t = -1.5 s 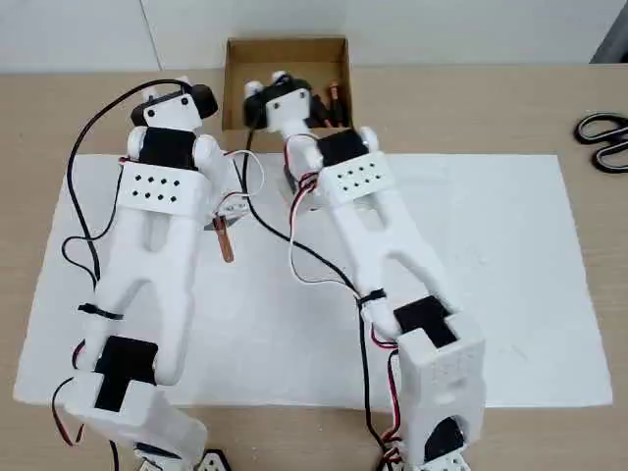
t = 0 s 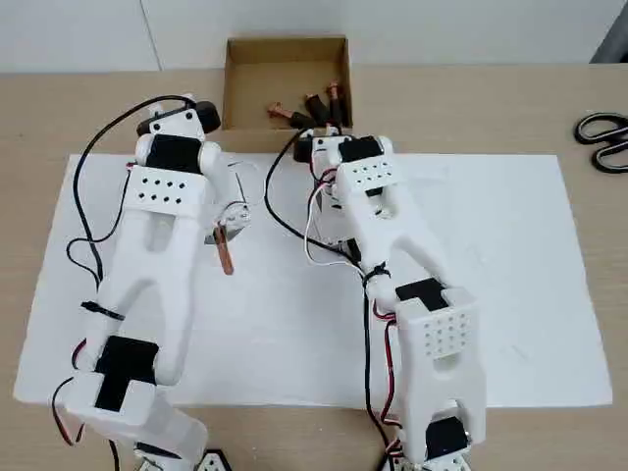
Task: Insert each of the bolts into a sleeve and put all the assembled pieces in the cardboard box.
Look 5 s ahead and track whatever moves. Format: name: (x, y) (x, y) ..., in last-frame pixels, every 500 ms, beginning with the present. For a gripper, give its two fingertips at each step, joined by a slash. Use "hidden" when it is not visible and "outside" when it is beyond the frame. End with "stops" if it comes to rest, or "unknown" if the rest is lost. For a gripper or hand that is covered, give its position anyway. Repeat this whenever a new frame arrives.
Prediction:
copper bolt: (223, 248) (223, 247) (224, 246) (236, 249) (251, 269) (255, 275) (254, 273) (244, 240) (229, 214) (228, 211) (244, 206)
black sleeve: (354, 248) (355, 248) (355, 248) (354, 236) (361, 220) (365, 214) (365, 214) (365, 214) hidden (389, 220) (386, 228)
left gripper: (215, 243)/(228, 240) (215, 242)/(228, 239) (216, 242)/(229, 239) (228, 242)/(241, 240) (244, 263)/(257, 261) (249, 272)/(261, 272) (248, 270)/(260, 271) (239, 231)/(250, 233) (223, 203)/(235, 204) (222, 199)/(235, 200) (237, 196)/(250, 196)
right gripper: (342, 249)/(369, 242) (344, 249)/(367, 243) (346, 249)/(364, 244) (344, 237)/(362, 232) (351, 221)/(370, 216) (354, 215)/(374, 210) (354, 215)/(374, 210) (354, 215)/(374, 210) (357, 195)/(376, 190) (372, 215)/(392, 209) (376, 233)/(396, 227)

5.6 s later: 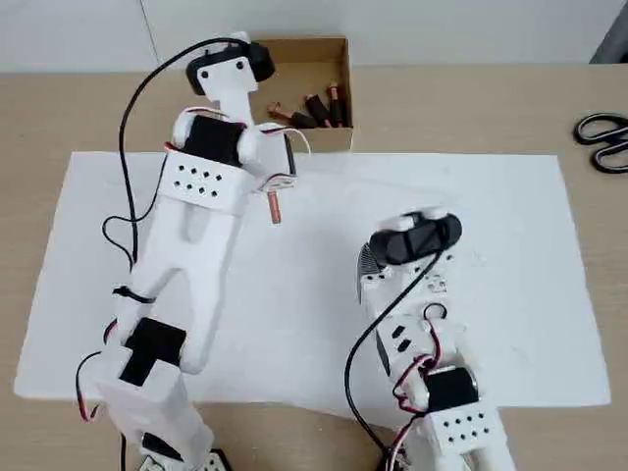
copper bolt: (272, 196) hidden hidden (295, 166) (336, 181) (364, 193) (365, 198) (361, 199) (357, 200) (359, 212) (360, 226)
black sleeve: (380, 245) (373, 248) (366, 252) (365, 252) stops
left gripper: (264, 189)/(277, 186) (278, 184)/(291, 181) (292, 178)/(305, 176) (291, 179)/(305, 177) (329, 194)/(344, 193) (357, 204)/(371, 205) (358, 208)/(372, 209) (354, 209)/(369, 210) (350, 209)/(364, 210) (351, 220)/(366, 222) (352, 233)/(367, 235)
right gripper: (367, 244)/(389, 240) (360, 247)/(383, 243) (353, 249)/(377, 246) (351, 249)/(376, 246) (350, 252)/(375, 248) stops

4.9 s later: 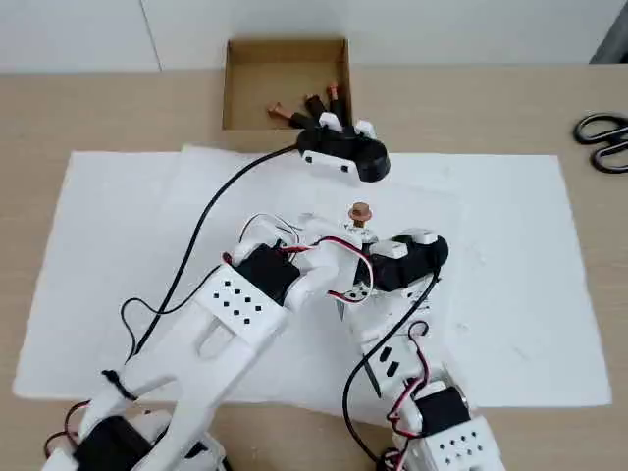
copper bolt: (360, 225) (357, 233) (362, 232) (368, 232) (364, 165) (343, 94) hidden hidden hidden hidden (325, 94)
black sleeve: (363, 255) (361, 256) (366, 249) (370, 241) (366, 170) (344, 98) hidden hidden hidden hidden (327, 97)
left gripper: (352, 232)/(367, 234) (349, 237)/(365, 240) (315, 215)/(343, 222) (281, 192)/(321, 204) (233, 181)/(278, 194) (197, 186)/(243, 201) (197, 187)/(243, 202) (208, 192)/(254, 208) (218, 195)/(263, 213) (241, 196)/(295, 208) (206, 225)/(275, 236)
right gripper: (349, 255)/(374, 250) (348, 256)/(373, 251) (352, 247)/(377, 243) (357, 238)/(381, 235) (354, 169)/(376, 165) (336, 101)/(354, 95) (309, 89)/(327, 84) (310, 90)/(334, 81) (310, 85)/(343, 72) (322, 67)/(365, 51) (355, 47)/(436, 28)

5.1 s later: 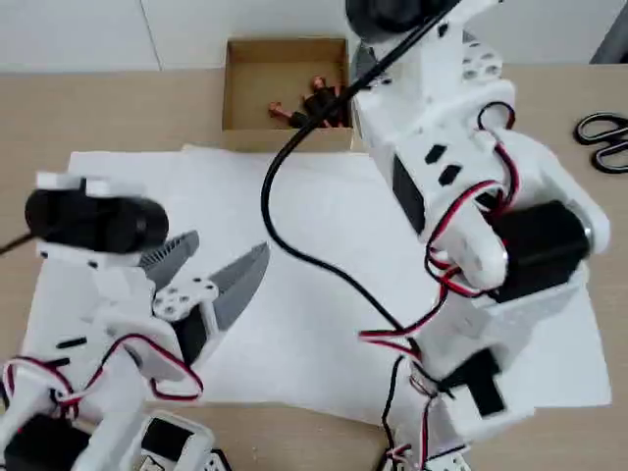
left gripper: (196, 232)/(268, 243) (210, 251)/(275, 262) (224, 270)/(282, 280) (228, 285)/(281, 293) (202, 287)/(254, 285) stops
right gripper: (362, 43)/(453, 24) (406, 164)/(484, 152) (438, 263)/(502, 258) (427, 276)/(477, 274) (423, 284)/(470, 282) stops

